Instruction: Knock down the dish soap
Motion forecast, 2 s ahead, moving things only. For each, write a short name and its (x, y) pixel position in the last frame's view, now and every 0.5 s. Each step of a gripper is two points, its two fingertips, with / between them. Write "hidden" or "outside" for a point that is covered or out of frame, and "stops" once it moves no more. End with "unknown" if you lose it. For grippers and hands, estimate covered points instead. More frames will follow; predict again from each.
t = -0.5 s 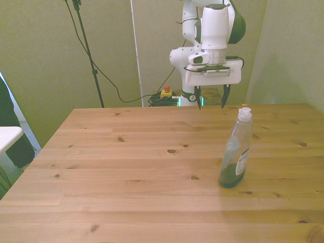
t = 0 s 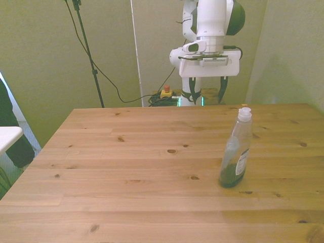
clear dish soap bottle: (236, 151) (236, 151) (236, 151) (241, 153) (265, 172)
robot gripper: (195, 105)/(219, 104) (192, 113)/(212, 113) (199, 126)/(210, 126) (227, 140)/(230, 139) (241, 155)/(243, 155)

